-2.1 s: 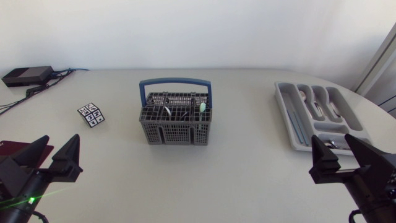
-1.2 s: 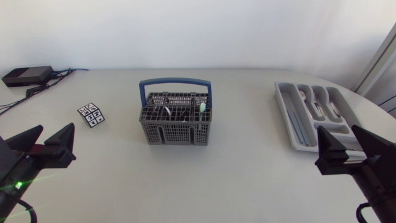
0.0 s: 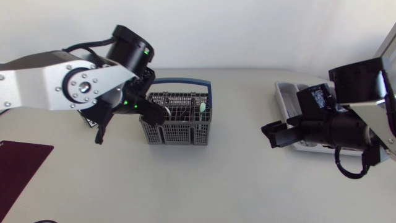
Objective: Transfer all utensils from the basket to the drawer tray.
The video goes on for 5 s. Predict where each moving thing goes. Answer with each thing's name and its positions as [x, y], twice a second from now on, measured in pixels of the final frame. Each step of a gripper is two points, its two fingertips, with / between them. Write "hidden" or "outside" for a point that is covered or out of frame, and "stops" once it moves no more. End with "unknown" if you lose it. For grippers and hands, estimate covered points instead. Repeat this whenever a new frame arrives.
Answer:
metal teaspoon: hidden hidden hidden hidden hidden hidden [147, 100] [172, 94] [205, 113] [216, 129] [215, 132]
robot's left gripper: [131, 96]/[154, 110] [144, 98]/[161, 109] [147, 102]/[156, 108] [148, 104]/[154, 108] [152, 107]/[152, 107] [153, 101]/[153, 102] [141, 82]/[141, 82] [145, 52]/[146, 52] [198, 101]/[199, 101] [208, 104]/[208, 104] [207, 104]/[210, 105]
robot's right gripper: [260, 131]/[287, 123] [256, 131]/[282, 124] [256, 131]/[282, 123] [256, 131]/[282, 123] [256, 131]/[282, 123] [255, 131]/[281, 123] [253, 133]/[279, 122] [250, 131]/[276, 114] [222, 128]/[244, 108] [209, 127]/[224, 112] [212, 122]/[215, 119]

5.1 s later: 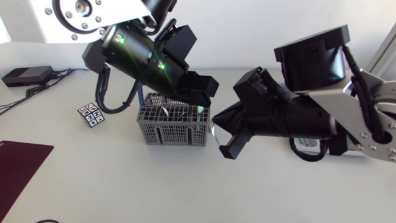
metal teaspoon: [215, 133] [175, 158] [166, 162] [166, 162] [166, 162] [167, 164] [167, 167] [169, 174] [179, 177] [223, 171] [296, 163]
robot's left gripper: [206, 104]/[211, 105] [188, 95]/[207, 98] [142, 106]/[159, 111] [120, 127]/[137, 134] [115, 139]/[132, 150] [112, 140]/[129, 151] [112, 143]/[129, 154] [112, 143]/[129, 154] [112, 142]/[129, 153] [120, 129]/[138, 142] [132, 118]/[150, 130]
robot's right gripper: [212, 122]/[214, 120] [213, 134]/[214, 133] [196, 168]/[204, 149] [171, 180]/[176, 153] [162, 187]/[164, 162] [161, 180]/[164, 158] [163, 176]/[165, 165] [165, 176]/[166, 174] [170, 181]/[170, 180] [215, 174]/[215, 173] [290, 165]/[290, 165]

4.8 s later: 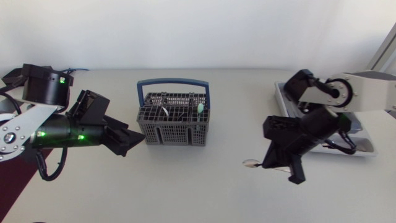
metal teaspoon: [269, 167] [323, 154] [344, 145] stops
robot's left gripper: [128, 125]/[146, 137] [136, 115]/[155, 127] [136, 111]/[156, 122] [136, 107]/[156, 118] [140, 99]/[159, 112] [143, 100]/[161, 112] [135, 99]/[153, 110] [121, 106]/[136, 112] [117, 112]/[132, 119] [117, 115]/[131, 122] [116, 115]/[130, 123]
robot's right gripper: [265, 169]/[265, 168] [321, 155]/[320, 154] [340, 142]/[340, 141] [338, 146]/[338, 139] [313, 141]/[316, 121] [251, 140]/[258, 117] [197, 143]/[210, 119] [155, 127]/[172, 106] [158, 119]/[170, 106] [166, 116]/[170, 111] [168, 115]/[171, 111]

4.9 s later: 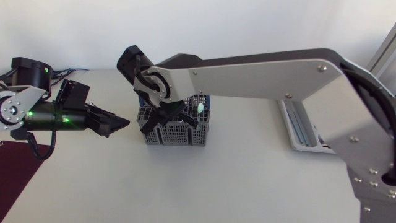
white utensil: hidden hidden hidden [166, 117] [166, 115] [166, 111] hidden hidden hidden hidden [171, 100]
metal teaspoon: hidden hidden hidden hidden [181, 118] [181, 118] hidden hidden hidden hidden [191, 115]
robot's left gripper: [116, 115]/[130, 122] [116, 115]/[130, 123] [115, 114]/[130, 122] [115, 115]/[130, 123] [115, 116]/[130, 124] [118, 115]/[134, 125] [125, 116]/[140, 128] [129, 116]/[144, 129] [133, 115]/[148, 128] [139, 116]/[153, 129] [146, 117]/[160, 131]
robot's right gripper: [168, 115]/[171, 112] [166, 115]/[170, 109] [166, 114]/[169, 111] [166, 110]/[167, 109] [164, 102]/[165, 101] [164, 92]/[164, 92] [168, 89]/[169, 88] [170, 97]/[171, 97] [173, 98]/[173, 98] [174, 87]/[174, 87] [173, 80]/[173, 80]

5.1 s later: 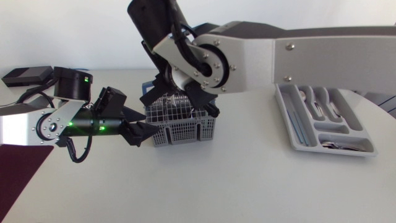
white utensil: [171, 100] [174, 77] [225, 84] [288, 97] [347, 118] [360, 137] [350, 143] [348, 146] stops
robot's left gripper: [147, 116]/[161, 129] [151, 108]/[167, 119] [143, 105]/[160, 116] [138, 102]/[156, 114] [140, 108]/[158, 121] [148, 112]/[165, 127] [147, 112]/[165, 127] [151, 111]/[169, 127] [167, 105]/[185, 122] [182, 103]/[200, 119] [178, 100]/[194, 115]
robot's right gripper: [173, 77]/[173, 77] [176, 56]/[176, 56] [204, 25]/[204, 25] [302, 51]/[302, 51] [352, 100]/[352, 100] [361, 123]/[361, 123] [347, 136]/[353, 128] [323, 129]/[340, 111] [278, 111]/[298, 97] [266, 118]/[285, 106] [261, 120]/[280, 108]

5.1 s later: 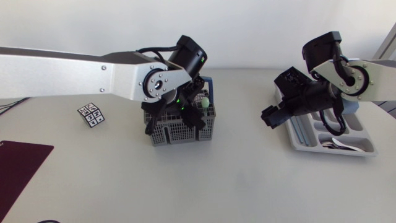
metal teaspoon: hidden hidden hidden hidden hidden hidden [199, 118] [199, 115] [195, 125] [169, 164] [161, 173]
robot's left gripper: [178, 102]/[193, 116] [183, 108]/[191, 116] [188, 109]/[189, 110] [185, 106]/[185, 106] [181, 86]/[181, 86] [179, 87]/[179, 87] [193, 99]/[194, 99] [195, 103]/[196, 103] [195, 102]/[197, 103] [187, 100]/[200, 103] [148, 99]/[161, 101]
robot's right gripper: [261, 120]/[279, 108] [257, 127]/[275, 114] [255, 127]/[273, 114] [251, 129]/[269, 116] [245, 128]/[263, 114] [226, 111]/[246, 93] [198, 126]/[216, 103] [197, 125]/[208, 111] [199, 120]/[201, 118] [201, 126]/[201, 125] [191, 153]/[196, 142]

